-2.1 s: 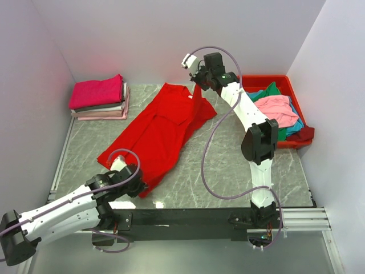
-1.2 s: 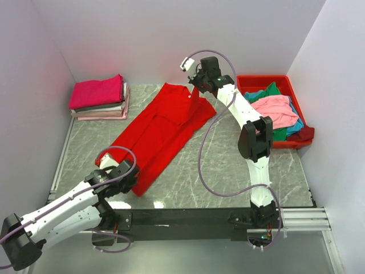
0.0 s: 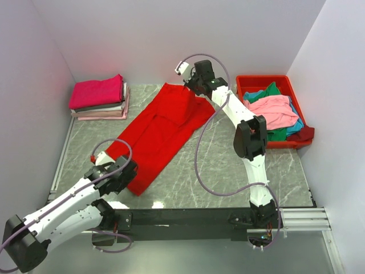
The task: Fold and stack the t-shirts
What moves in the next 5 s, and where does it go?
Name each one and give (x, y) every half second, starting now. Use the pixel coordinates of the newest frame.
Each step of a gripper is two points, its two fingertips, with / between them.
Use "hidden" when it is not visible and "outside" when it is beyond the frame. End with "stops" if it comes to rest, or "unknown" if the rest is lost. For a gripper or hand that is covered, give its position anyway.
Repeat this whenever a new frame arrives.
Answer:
robot's left gripper: (122, 184)/(132, 174) (123, 171)/(134, 162) (123, 170)/(134, 162) (123, 170)/(134, 162) (124, 170)/(134, 163) (124, 171)/(135, 163) (124, 171)/(135, 163) (124, 171)/(135, 163) (127, 168)/(138, 161) stops
robot's right gripper: (193, 88)/(193, 88) (189, 89)/(189, 89) (180, 87)/(180, 87) (175, 87)/(175, 87) (170, 88)/(170, 88) (166, 89)/(166, 89) (164, 89)/(164, 89) (157, 100)/(162, 90) (170, 94)/(176, 88) (171, 112)/(175, 111) (174, 112)/(179, 112)

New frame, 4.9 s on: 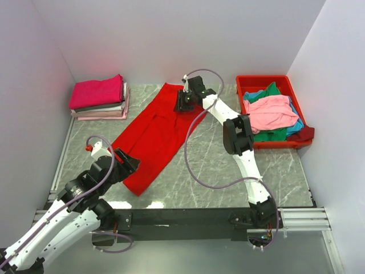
red t-shirt: (156, 136) (156, 136) (156, 136) (156, 136) (156, 136) (156, 136) (156, 136) (157, 135) (161, 133) (165, 132) (165, 132)
robot's left gripper: (128, 167)/(139, 160) (128, 167)/(139, 160) (128, 167)/(139, 161) (128, 168)/(139, 161) (128, 168)/(138, 161) (120, 144)/(136, 135) (105, 133)/(121, 126) (103, 137)/(120, 131) (105, 139)/(121, 133) (111, 149)/(125, 144) (116, 152)/(124, 150)
robot's right gripper: (174, 111)/(178, 111) (175, 112)/(178, 113) (174, 113)/(174, 113) (161, 118)/(161, 118) (143, 126)/(149, 123) (186, 113)/(191, 109) (203, 110)/(211, 112) (203, 109)/(205, 110) (208, 92)/(213, 94) (198, 119)/(205, 115) (185, 161)/(182, 151)

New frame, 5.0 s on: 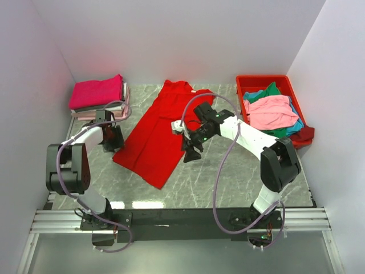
red t-shirt: (165, 132) (165, 132) (168, 132) (173, 139) (180, 149) (181, 153) (181, 153) (180, 152) (177, 148) stops
robot's left gripper: (115, 150)/(124, 148) (122, 153)/(122, 153) (127, 157)/(127, 157) (136, 158)/(136, 158) (160, 192)/(160, 192) (142, 156)/(154, 150) (146, 113)/(152, 111) (154, 105)/(154, 105) (152, 97)/(152, 97) (136, 98)/(144, 94) (131, 134)/(141, 126)
robot's right gripper: (184, 162)/(181, 151) (180, 191)/(173, 180) (163, 187)/(158, 178) (177, 193)/(177, 193) (213, 206)/(209, 203) (213, 173)/(213, 163) (211, 134)/(214, 129) (211, 137)/(214, 133) (213, 138)/(216, 134) (204, 122)/(209, 121) (202, 149)/(206, 132)

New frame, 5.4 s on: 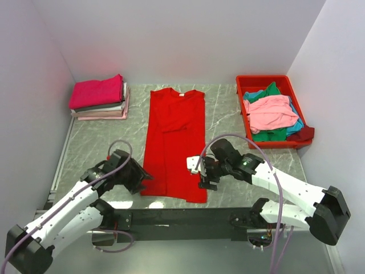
red t-shirt: (175, 146) (175, 146) (175, 146) (175, 145) (175, 144) (175, 143) (175, 141) (175, 135) (176, 128) (176, 123) (176, 122)
robot's left gripper: (146, 187)/(153, 178) (142, 198)/(149, 187) (147, 191)/(147, 191) (147, 187)/(147, 187) (148, 186)/(148, 186) (148, 186)/(148, 186) (150, 185)/(150, 185) (156, 163)/(156, 163) (150, 139)/(150, 139) (154, 125)/(154, 125) (154, 121)/(154, 121)
robot's right gripper: (199, 187)/(197, 171) (198, 187)/(196, 171) (199, 205)/(193, 189) (198, 207)/(193, 196) (196, 205)/(192, 197) (195, 203)/(193, 198) (196, 192)/(196, 192) (195, 162)/(195, 162) (193, 138)/(193, 138) (191, 124)/(191, 124) (191, 117)/(191, 117)

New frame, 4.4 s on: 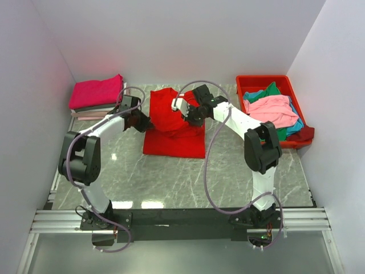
red t-shirt: (176, 124) (176, 122) (176, 122) (176, 122) (176, 122) (176, 122) (177, 124) (183, 141) (184, 144) (183, 133) (185, 130)
robot's left gripper: (154, 126)/(154, 126) (153, 121)/(153, 121) (150, 120)/(156, 113) (141, 122)/(149, 115) (144, 157)/(150, 148) (147, 148)/(150, 143) (150, 146)/(150, 146) (157, 176)/(157, 176) (154, 148)/(154, 148) (164, 114)/(164, 114) (162, 112)/(162, 112)
robot's right gripper: (191, 125)/(191, 125) (191, 117)/(191, 117) (190, 116)/(197, 105) (196, 137)/(199, 125) (197, 156)/(199, 142) (198, 154)/(200, 142) (199, 150)/(199, 150) (213, 182)/(213, 182) (211, 152)/(211, 152) (207, 122)/(207, 122) (210, 117)/(210, 117)

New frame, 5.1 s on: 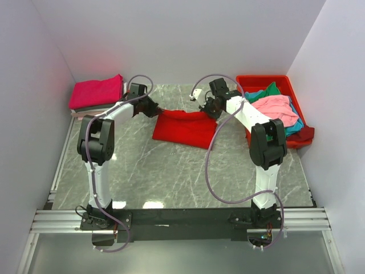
red t-shirt: (185, 129) (186, 128) (186, 127) (186, 126) (186, 126) (187, 126) (189, 127) (184, 123) (164, 108) (149, 93) (135, 84)
robot's left gripper: (163, 111)/(163, 111) (165, 109)/(167, 106) (147, 101)/(155, 94) (149, 122)/(158, 118) (155, 118)/(164, 116) (161, 121)/(171, 120) (168, 124)/(176, 123) (170, 125)/(170, 125) (150, 99)/(150, 99) (138, 85)/(138, 85) (127, 76)/(127, 76)
robot's right gripper: (210, 117)/(210, 117) (212, 117)/(212, 117) (212, 126)/(223, 117) (210, 124)/(211, 124) (211, 131)/(213, 130) (214, 136)/(216, 136) (214, 136)/(216, 137) (214, 137)/(216, 137) (218, 120)/(221, 119) (219, 124)/(222, 123) (217, 126)/(220, 125)

